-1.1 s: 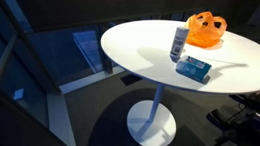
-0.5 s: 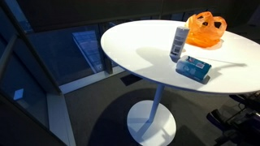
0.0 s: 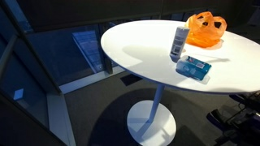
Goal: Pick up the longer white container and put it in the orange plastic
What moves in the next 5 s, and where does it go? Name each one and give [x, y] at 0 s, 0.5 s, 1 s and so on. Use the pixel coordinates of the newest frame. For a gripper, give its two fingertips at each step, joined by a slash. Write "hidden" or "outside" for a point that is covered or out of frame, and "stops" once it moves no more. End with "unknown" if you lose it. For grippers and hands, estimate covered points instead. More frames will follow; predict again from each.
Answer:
tall white bottle: [179, 43] [179, 43] [179, 43] [179, 43] [180, 41] [184, 28] [190, 15] [203, 0] [217, 0] [223, 2] [219, 9]
black robot gripper: outside [212, 11]/[228, 10] [190, 19]/[207, 16] [179, 27]/[194, 23] [174, 33]/[187, 27] [180, 18]/[192, 15] [186, 6]/[196, 5] outside outside outside outside

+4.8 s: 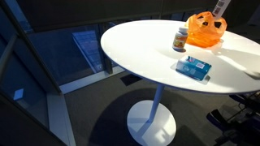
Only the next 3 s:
tall white bottle: [222, 4] [214, 15] [204, 21] [202, 25] [200, 27] [199, 28] [197, 29]
black robot gripper: outside [212, 6]/[222, 6] [203, 12]/[212, 12] [202, 14]/[211, 15] [200, 12]/[213, 12] [198, 9]/[215, 10] [197, 7]/[217, 8]

